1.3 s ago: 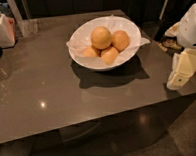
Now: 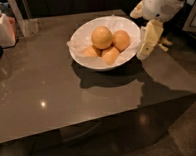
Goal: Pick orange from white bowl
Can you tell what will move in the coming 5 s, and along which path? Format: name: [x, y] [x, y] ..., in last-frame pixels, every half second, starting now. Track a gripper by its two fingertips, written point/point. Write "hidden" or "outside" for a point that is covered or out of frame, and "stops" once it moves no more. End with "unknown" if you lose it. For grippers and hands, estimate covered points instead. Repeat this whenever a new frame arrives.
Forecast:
orange: [101, 38] [101, 38] [101, 38] [101, 38] [101, 38] [101, 38] [101, 38] [101, 38] [101, 36] [101, 35] [106, 34]
robot gripper: [140, 57]/[131, 16] [138, 53]/[131, 10] [128, 50]/[120, 10] [115, 48]/[106, 13] [110, 48]/[101, 14] [106, 50]/[99, 19] [105, 52]/[99, 24] [102, 49]/[98, 28] [100, 47]/[98, 29] [100, 46]/[98, 27] [106, 46]/[102, 25]

